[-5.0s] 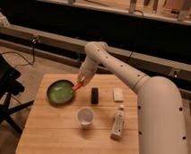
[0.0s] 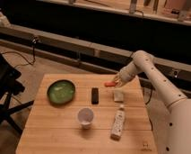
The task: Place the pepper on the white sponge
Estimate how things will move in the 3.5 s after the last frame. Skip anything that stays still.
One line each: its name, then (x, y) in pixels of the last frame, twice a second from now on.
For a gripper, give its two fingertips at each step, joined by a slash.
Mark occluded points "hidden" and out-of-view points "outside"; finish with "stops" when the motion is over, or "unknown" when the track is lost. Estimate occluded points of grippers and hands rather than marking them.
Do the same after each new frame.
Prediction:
red pepper: (110, 84) (111, 84) (112, 83) (113, 83) (114, 83) (114, 84) (115, 88) (117, 90)
robot's right gripper: (115, 87)/(115, 86) (116, 86)/(116, 85) (117, 86)/(117, 85) (118, 86)/(118, 85) (118, 86)/(118, 85) (118, 87)/(118, 86) (121, 94)/(119, 90) (124, 101)/(119, 86)

